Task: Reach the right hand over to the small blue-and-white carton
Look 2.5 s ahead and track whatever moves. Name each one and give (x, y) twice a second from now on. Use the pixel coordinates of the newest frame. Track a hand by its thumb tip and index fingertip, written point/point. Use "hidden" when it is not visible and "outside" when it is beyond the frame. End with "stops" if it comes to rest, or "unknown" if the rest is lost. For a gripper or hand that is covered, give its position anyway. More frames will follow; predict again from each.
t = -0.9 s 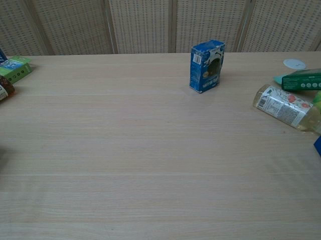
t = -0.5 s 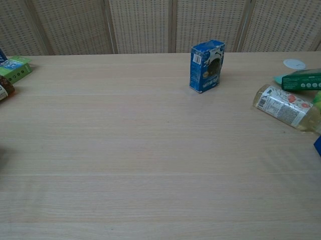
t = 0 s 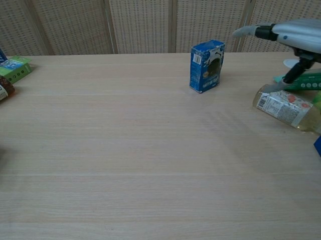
robot hand: (262, 91)/(233, 34) (229, 77)/(200, 32) (215, 72)/(189, 32) (217, 76)/(192, 40) (212, 73)/(204, 52) (211, 65)/(204, 43)

